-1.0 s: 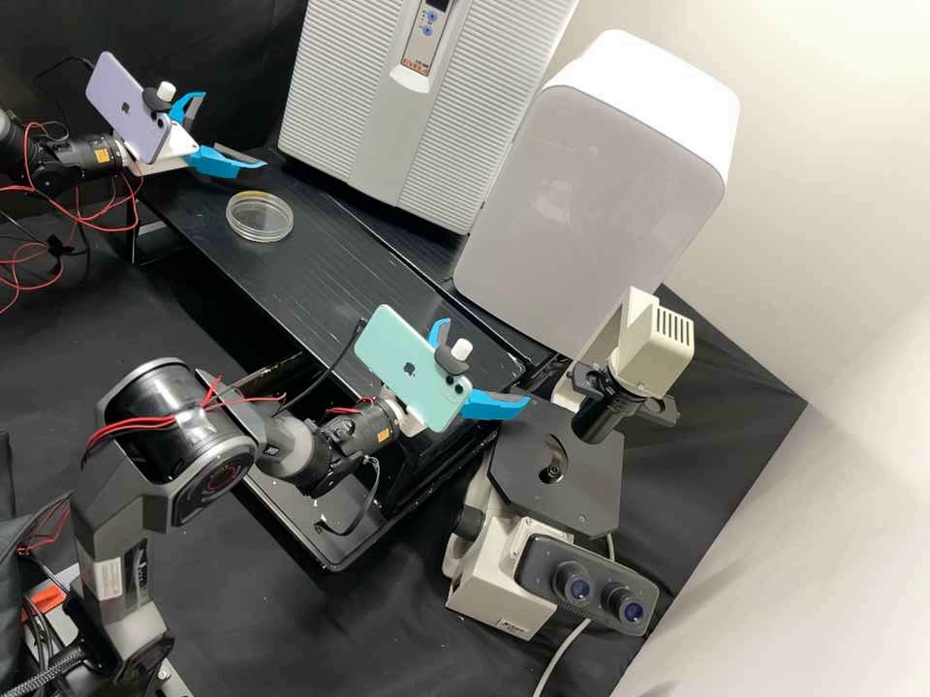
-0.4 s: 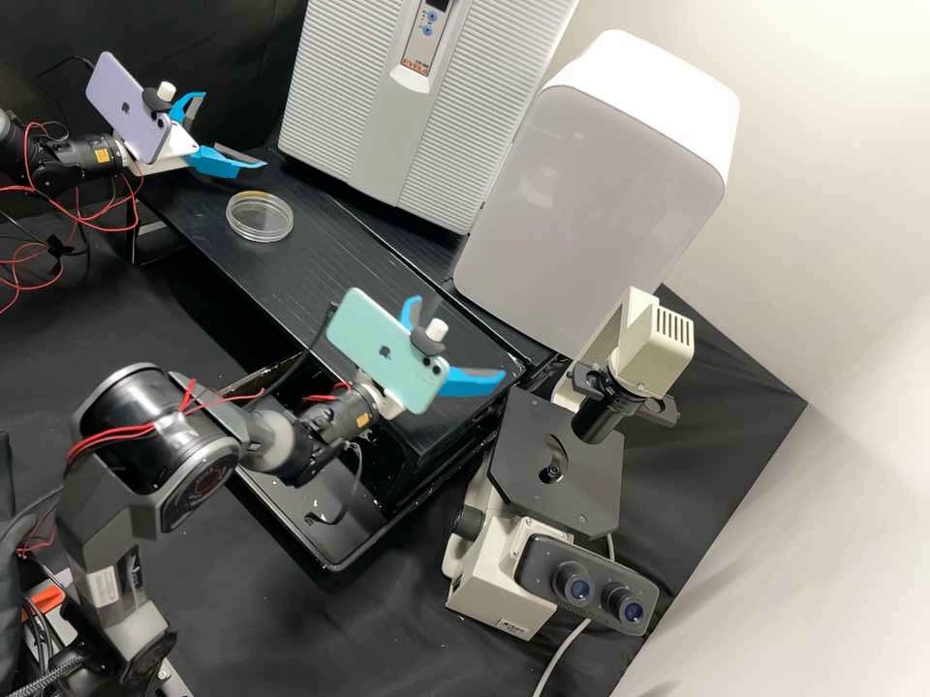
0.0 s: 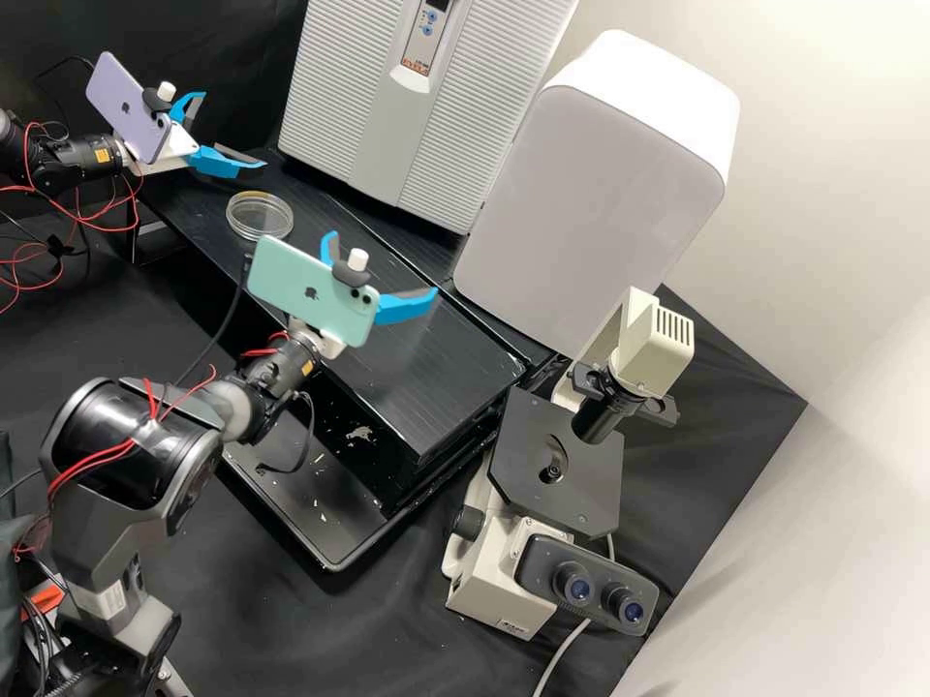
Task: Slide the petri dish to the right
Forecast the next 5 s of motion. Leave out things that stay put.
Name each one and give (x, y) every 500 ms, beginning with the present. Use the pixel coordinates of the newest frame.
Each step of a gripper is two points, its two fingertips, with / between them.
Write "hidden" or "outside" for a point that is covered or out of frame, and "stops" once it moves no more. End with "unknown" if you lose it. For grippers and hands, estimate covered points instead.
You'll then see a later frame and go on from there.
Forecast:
robot's right gripper: (439, 301)/(335, 240) (399, 276)/(293, 226) (362, 236)/(248, 196) (355, 237)/(246, 196) (340, 217)/(231, 183) (328, 214)/(220, 182) (318, 210)/(209, 183) (319, 208)/(206, 172) (320, 203)/(205, 166) (312, 225)/(202, 184) (313, 234)/(206, 191)

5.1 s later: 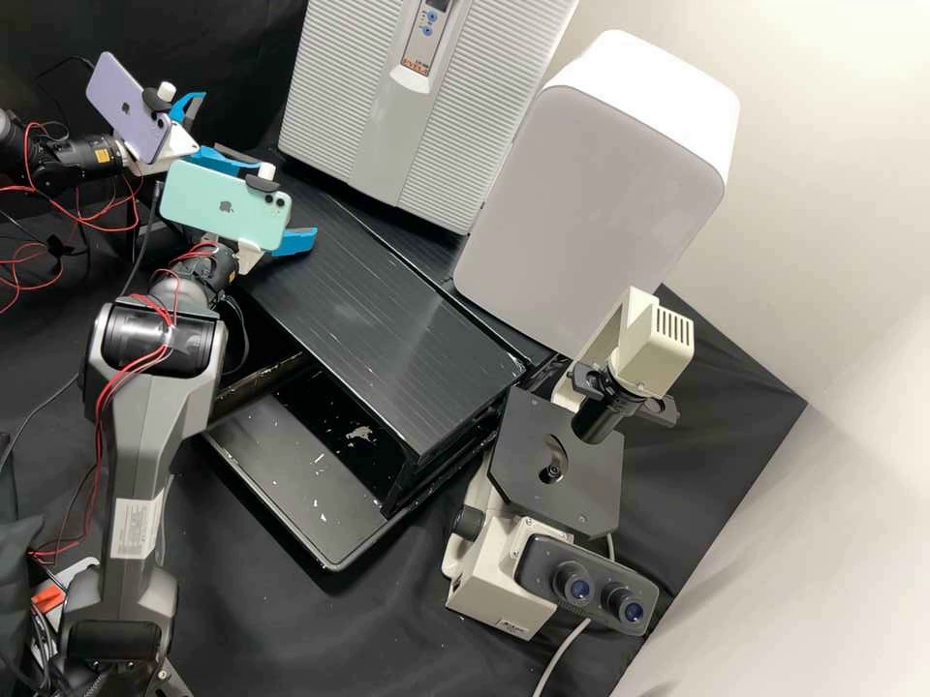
clear petri dish: hidden hidden hidden (265, 214) (268, 215) (282, 236) (328, 269) (359, 289) (388, 310) (417, 337) (420, 345)
robot's right gripper: (317, 237)/(210, 195) (312, 229)/(238, 202) (308, 229)/(234, 199) (308, 228)/(234, 198) (310, 233)/(236, 206) (313, 258)/(238, 233) (340, 290)/(265, 261) (408, 333)/(342, 294) (431, 348)/(365, 307) (450, 383)/(389, 334) (451, 389)/(390, 339)

